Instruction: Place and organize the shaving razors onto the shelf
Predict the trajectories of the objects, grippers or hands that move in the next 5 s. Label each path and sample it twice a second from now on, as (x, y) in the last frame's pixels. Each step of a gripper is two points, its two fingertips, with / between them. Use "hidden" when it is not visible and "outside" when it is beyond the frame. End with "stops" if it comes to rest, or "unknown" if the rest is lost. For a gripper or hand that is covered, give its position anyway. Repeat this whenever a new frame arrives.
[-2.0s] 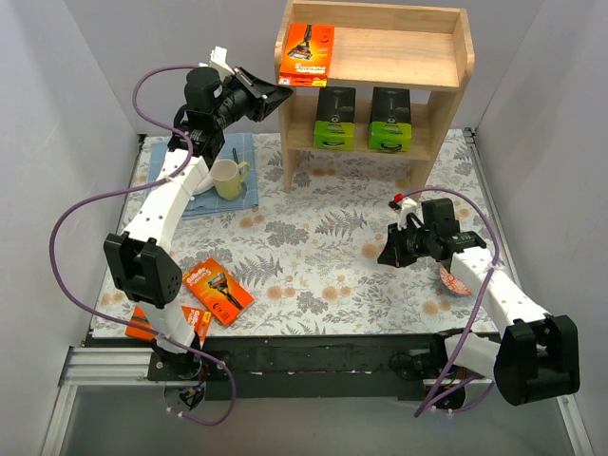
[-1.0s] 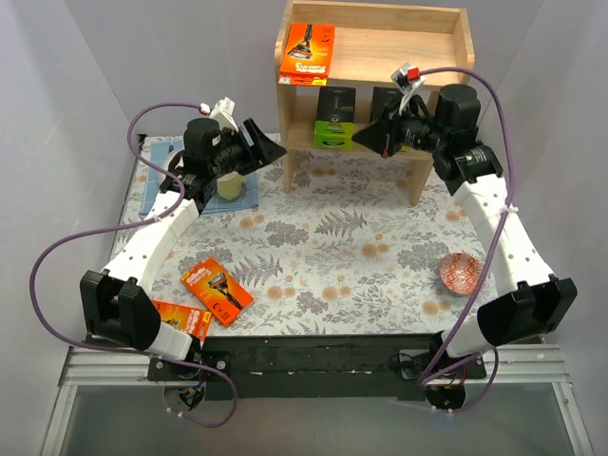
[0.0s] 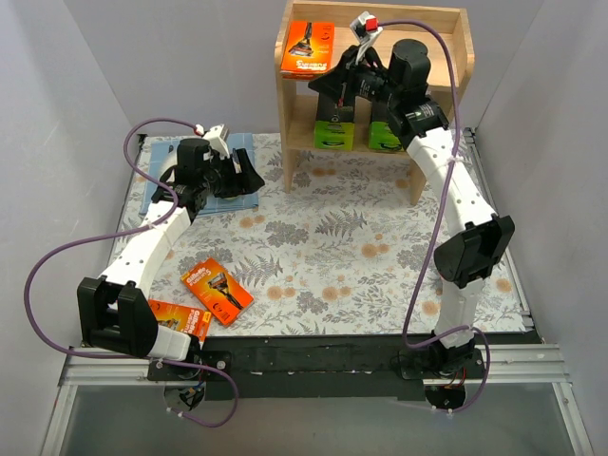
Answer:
orange razor box: (218, 291) (218, 291) (218, 291) (218, 291) (233, 287) (268, 280) (279, 277) (281, 277) (288, 275) (294, 260) (297, 254)
orange razor box: (171, 322) (171, 322) (171, 322) (171, 322) (175, 309) (185, 290) (188, 286) stops
robot's left gripper: (241, 185)/(262, 181) (235, 190)/(258, 185) (192, 241)/(218, 224) (177, 283)/(194, 263) (203, 302)/(215, 284) (253, 287)/(261, 276) (253, 255)/(263, 249) (245, 233)/(247, 232) (259, 249)/(260, 248) (257, 267)/(268, 262) (259, 256)/(276, 248)
robot's right gripper: (310, 83)/(310, 83) (310, 96)/(310, 96) (308, 238)/(316, 227) (316, 247)/(324, 235) (312, 239)/(321, 226) (322, 256)/(330, 243) (316, 274)/(317, 273) (276, 309)/(276, 309) (283, 308)/(283, 308) (324, 260)/(324, 260) (314, 276)/(326, 264)

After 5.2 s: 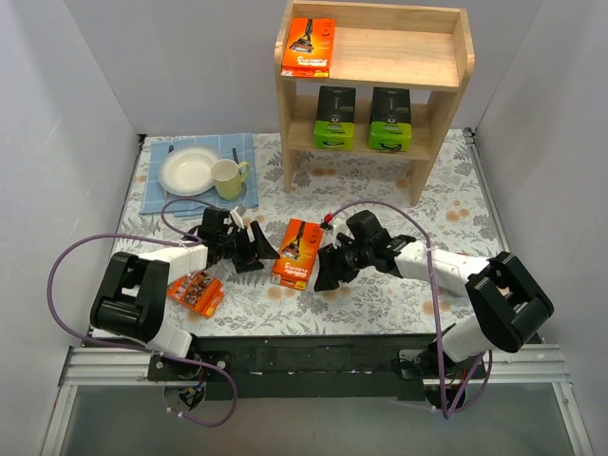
orange razor box: (297, 254) (300, 254) (300, 254) (300, 251) (301, 240) (301, 239) (310, 226) (335, 152) (363, 91) (373, 78) (375, 72)
robot's left gripper: (264, 266)/(279, 256) (280, 280)/(289, 272) (288, 285)/(294, 279) (289, 287)/(297, 280) (276, 278)/(289, 261) (291, 261)/(296, 245) (301, 253)/(304, 248) (316, 187)/(318, 186) (354, 119)/(355, 118) (361, 111)/(363, 108) (363, 109)/(367, 105)
robot's right gripper: (315, 287)/(327, 280) (315, 288)/(325, 288) (314, 284)/(323, 285) (316, 280)/(317, 280) (316, 257)/(316, 257) (315, 258)/(315, 258) (329, 254)/(333, 254) (367, 246)/(373, 245) (368, 238)/(373, 236) (369, 157)/(373, 153) (361, 131)/(365, 126)

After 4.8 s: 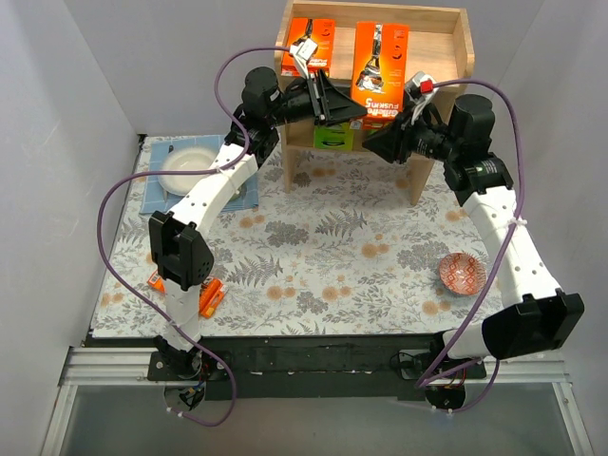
orange razor box: (379, 74) (370, 70) (367, 66) stops
robot's left gripper: (364, 112)/(366, 109) (363, 100)/(367, 97) (362, 105)/(368, 103) (357, 109)/(364, 112) (324, 137)/(334, 150) (283, 129)/(304, 143) (279, 124)/(300, 137) stops
robot's right gripper: (363, 141)/(367, 137) (361, 115)/(366, 111) (360, 110)/(364, 106) (360, 113)/(367, 107) (390, 132)/(402, 120) (367, 128)/(374, 116) (368, 95)/(374, 89) (370, 94)/(375, 88) (374, 100)/(380, 92) (368, 101)/(373, 91) (370, 89)/(371, 87)

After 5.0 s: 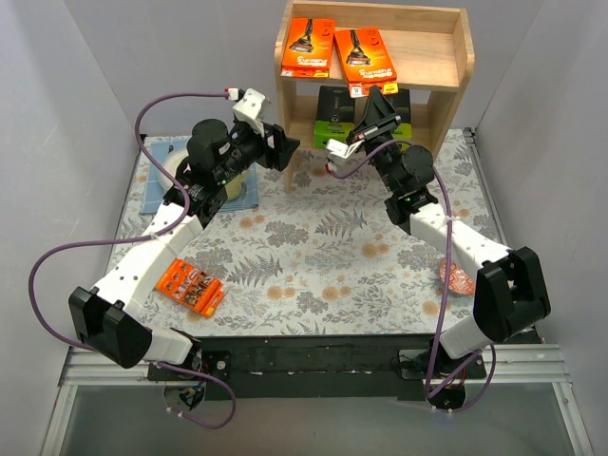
orange razor box: (188, 286) (188, 286) (188, 286) (188, 286) (188, 286) (188, 286) (188, 286) (188, 286) (188, 286) (191, 285) (219, 263)
robot's left gripper: (276, 127)/(298, 139) (277, 129)/(299, 141) (277, 130)/(298, 141) (277, 130)/(299, 140) (277, 129)/(298, 140) (277, 129)/(298, 140) (252, 144)/(275, 154) (168, 242)/(191, 231) (161, 280)/(176, 260) (174, 298)/(192, 269) (211, 278)/(232, 255)
robot's right gripper: (370, 89)/(371, 87) (368, 77)/(368, 77) (373, 77)/(373, 77) (369, 82)/(369, 82) (371, 78)/(371, 78) (371, 79)/(373, 71) (375, 123)/(380, 111) (286, 231)/(294, 198) (238, 274)/(246, 261) (212, 279)/(222, 269) (237, 263)/(251, 255)

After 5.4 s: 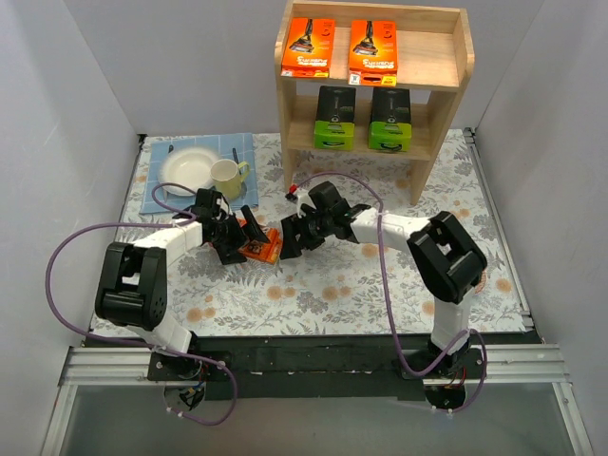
orange razor box: (248, 240) (246, 238) (246, 238) (247, 238) (245, 238) (245, 238) (247, 241) (246, 245) (244, 242) (254, 240) (266, 247)
robot's left gripper: (245, 259)/(268, 241) (216, 262)/(237, 239) (203, 263)/(220, 236) (219, 270)/(230, 247) (230, 261)/(233, 255) (230, 254)/(230, 253) (226, 259)/(228, 255) (223, 252)/(229, 238) (233, 246)/(240, 231) (250, 258)/(256, 243) (252, 262)/(259, 246)
robot's right gripper: (280, 257)/(296, 248) (297, 266)/(304, 244) (277, 254)/(280, 231) (255, 241)/(263, 220) (250, 251)/(258, 235) (250, 228)/(263, 211) (253, 252)/(263, 238) (249, 268)/(261, 257) (242, 282)/(254, 269) (249, 279)/(260, 260) (271, 280)/(283, 261)

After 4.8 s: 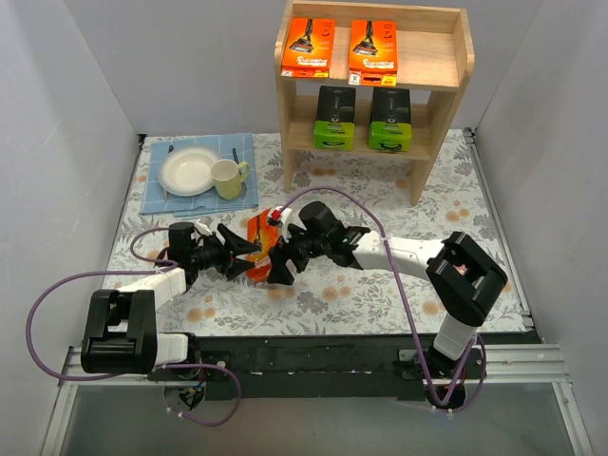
orange razor box: (265, 244) (267, 251) (267, 250) (272, 249) (285, 246) (299, 245) (305, 233) (324, 205) (364, 155) (414, 98) (442, 82)
robot's left gripper: (254, 263)/(260, 247) (244, 268)/(252, 253) (248, 287)/(255, 277) (260, 284)/(262, 282) (275, 273)/(275, 272) (287, 273)/(288, 272) (288, 272)/(289, 271) (276, 229)/(278, 229) (302, 166)/(302, 166) (371, 163)/(372, 164) (406, 166)/(406, 168)
robot's right gripper: (267, 280)/(278, 259) (283, 270)/(299, 255) (292, 263)/(310, 249) (309, 263)/(327, 260) (302, 257)/(318, 268) (297, 258)/(310, 269) (307, 256)/(313, 260) (329, 238)/(332, 238) (383, 169)/(384, 169) (418, 125)/(418, 127) (440, 116)/(440, 118)

